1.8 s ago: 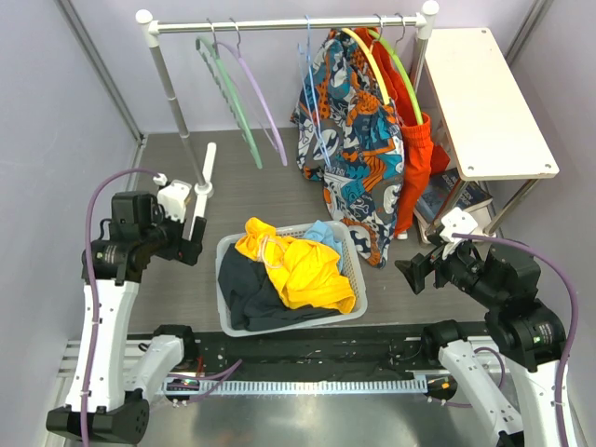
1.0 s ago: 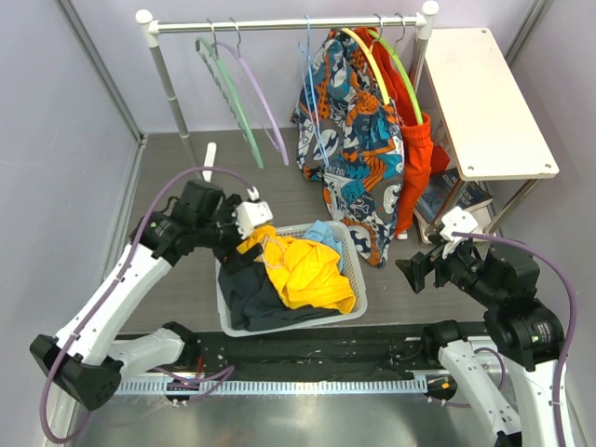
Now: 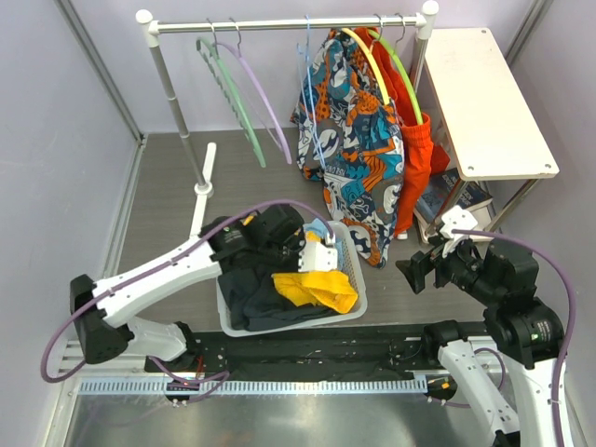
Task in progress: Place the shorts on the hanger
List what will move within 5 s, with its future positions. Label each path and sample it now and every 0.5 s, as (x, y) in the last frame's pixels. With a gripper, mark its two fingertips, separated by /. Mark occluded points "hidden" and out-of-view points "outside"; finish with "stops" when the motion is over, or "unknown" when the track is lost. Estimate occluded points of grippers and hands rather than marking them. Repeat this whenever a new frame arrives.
yellow drawstring shorts: (301, 268) (293, 247) (293, 241) (290, 239) (285, 242) (284, 245) (283, 247) (280, 248) (292, 249) (304, 250) (310, 253)
robot's left gripper: (293, 262)/(293, 262) (289, 215)/(289, 216) (288, 209)/(288, 209) (282, 203)/(282, 203) (270, 221)/(270, 221) (267, 225)/(268, 225) (271, 225)/(272, 226) (256, 227)/(258, 228) (217, 244)/(235, 276) (278, 239)/(279, 272) (320, 292)/(314, 314)
robot's right gripper: (397, 261)/(427, 238) (383, 261)/(406, 233) (372, 240)/(386, 214) (340, 254)/(346, 224) (328, 245)/(336, 219) (326, 231)/(326, 230) (316, 244)/(320, 217) (318, 240)/(318, 240) (341, 234)/(342, 234) (352, 247)/(352, 247) (342, 219)/(342, 219)

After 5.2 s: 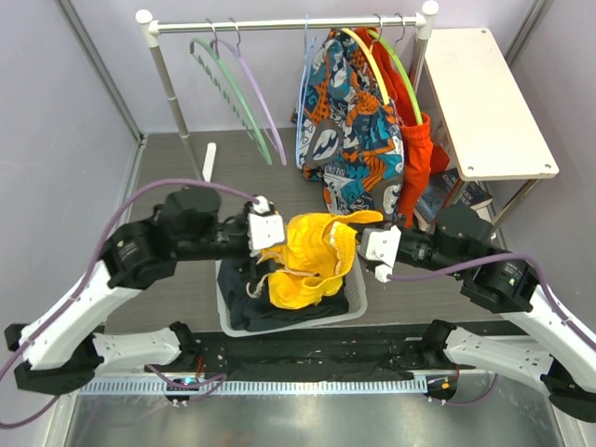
yellow drawstring shorts: (312, 256) (310, 265) (310, 267) (307, 267) (307, 268) (311, 272) (285, 257) (280, 261) (276, 255) (274, 233) (288, 199)
robot's left gripper: (281, 229)/(287, 267) (307, 216)/(320, 249) (291, 229)/(298, 240) (234, 226)/(237, 229) (313, 218)/(326, 241) (306, 234)/(306, 234) (229, 222)/(229, 222) (228, 222)/(228, 222) (223, 217)/(223, 217) (201, 176)/(201, 176) (170, 128)/(170, 129)
robot's right gripper: (347, 226)/(347, 224) (339, 238)/(339, 237) (343, 243)/(343, 242) (349, 255)/(349, 254) (350, 256)/(350, 254) (357, 258)/(357, 256) (348, 266)/(338, 238) (358, 291)/(343, 252) (331, 302)/(325, 288) (349, 233)/(349, 233) (393, 145)/(393, 145)

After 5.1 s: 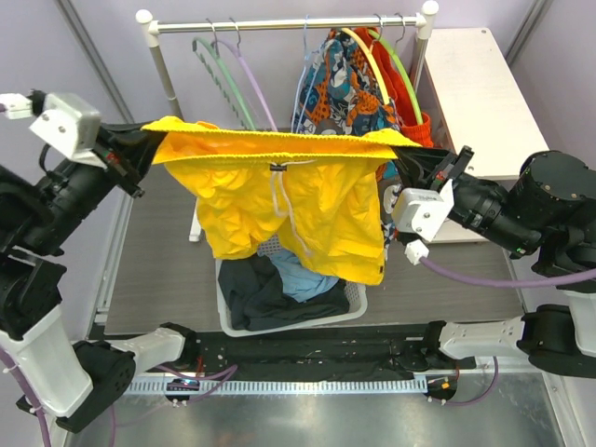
yellow drawstring shorts: (291, 194) (279, 202) (284, 233) (287, 255) stops
light blue wire hanger: (304, 101) (304, 101) (304, 101) (306, 101) (309, 101) (310, 101) (312, 100) (318, 89) (344, 123) (371, 192) (354, 267)
robot's left gripper: (164, 123)/(164, 123) (167, 147)/(168, 147) (216, 235)/(217, 235) (210, 251)/(225, 266) (205, 205)/(231, 229) (200, 185)/(231, 202) (195, 191)/(227, 207) (193, 194)/(226, 210) (199, 196)/(231, 214) (201, 214)/(228, 235) (200, 249)/(221, 271)
robot's right gripper: (392, 143)/(393, 143) (378, 160)/(378, 160) (346, 249)/(346, 249) (340, 279)/(333, 256) (330, 236)/(334, 201) (302, 108)/(332, 98) (303, 100)/(314, 98) (307, 86)/(307, 86) (341, 105)/(341, 105) (397, 219)/(397, 219) (389, 282)/(389, 281)

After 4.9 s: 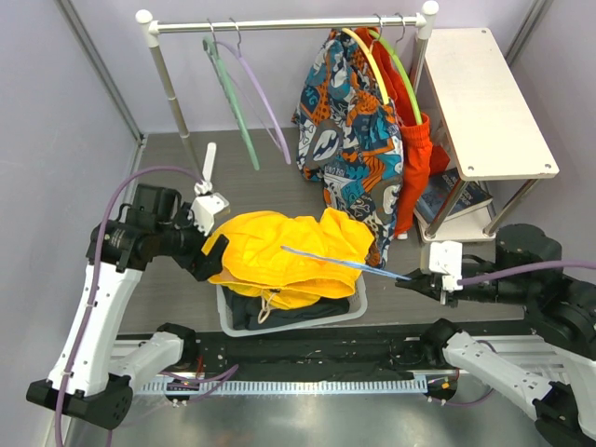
light blue wire hanger: (359, 265) (332, 275) (304, 262) (284, 258) (274, 256) (277, 254) (276, 256) (275, 256) (274, 256) (273, 248) (275, 230)
robot's left gripper: (201, 246)/(222, 268) (203, 259)/(216, 273) (211, 260)/(211, 260) (210, 255)/(211, 255) (212, 245)/(213, 245) (220, 248)/(221, 249) (195, 235)/(208, 264) (214, 248)/(210, 277) (227, 254)/(227, 268) (231, 257)/(231, 258) (232, 253)/(232, 254)
robot's right gripper: (394, 279)/(394, 278) (369, 281)/(369, 281) (336, 278)/(336, 278) (320, 264)/(320, 264) (305, 262)/(306, 261) (293, 257)/(293, 256) (293, 258)/(293, 258) (292, 257)/(292, 257) (290, 258)/(290, 257) (291, 262)/(294, 249) (334, 275)/(342, 242)

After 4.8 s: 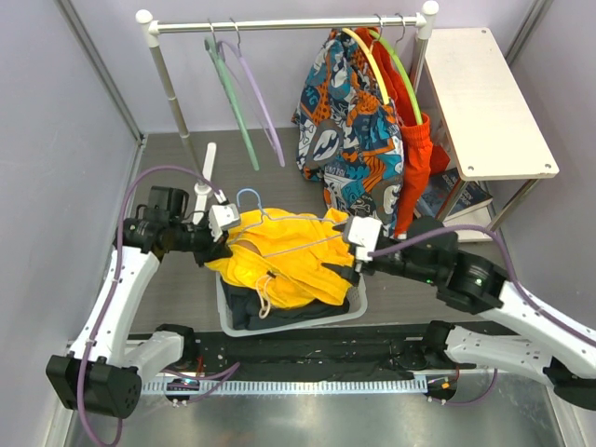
light blue wire hanger: (275, 233) (276, 225) (275, 223) (274, 229) (275, 239) (277, 233) (277, 230) (277, 229) (278, 229) (287, 229) (292, 223)
robot's left gripper: (232, 252)/(232, 253) (231, 252)/(231, 252) (227, 256)/(227, 256) (222, 257)/(222, 258) (219, 261)/(219, 262) (217, 245)/(217, 246) (218, 246)/(218, 247) (218, 247)/(219, 248) (220, 247)/(220, 248) (229, 247)/(229, 248) (242, 239)/(243, 240)
robot's right gripper: (322, 263)/(331, 229) (324, 303)/(329, 271) (328, 274)/(335, 256) (356, 241)/(357, 241) (368, 227)/(368, 227) (367, 214)/(367, 214) (351, 217)/(364, 195) (353, 234)/(361, 210) (354, 221)/(354, 221) (350, 221)/(350, 221) (344, 229)/(349, 205)

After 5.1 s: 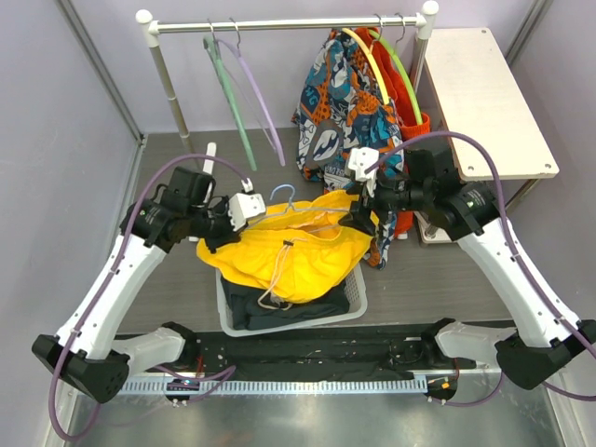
yellow drawstring shorts: (289, 248) (291, 248) (296, 248) (309, 240) (333, 233) (344, 219) (349, 203) (362, 197) (361, 187) (348, 164) (340, 158)
light blue wire hanger: (292, 221) (294, 214) (299, 207) (327, 195) (356, 177) (370, 154) (382, 136) (390, 133) (384, 126) (373, 108) (355, 97)
robot's left gripper: (241, 238)/(241, 239) (239, 233)/(239, 234) (231, 222)/(236, 232) (210, 196)/(232, 225) (215, 187)/(238, 217) (221, 210)/(244, 238) (255, 226)/(274, 250) (327, 260)/(335, 293) (322, 240)/(322, 240) (296, 177)/(296, 177) (298, 172)/(298, 172)
robot's right gripper: (339, 223)/(345, 194) (298, 221)/(301, 198) (305, 203)/(305, 203) (331, 189)/(331, 188) (378, 198)/(378, 197) (364, 142)/(364, 142) (391, 152)/(392, 151) (398, 147)/(399, 147) (394, 144)/(394, 143) (382, 124)/(383, 124) (360, 111)/(360, 111)

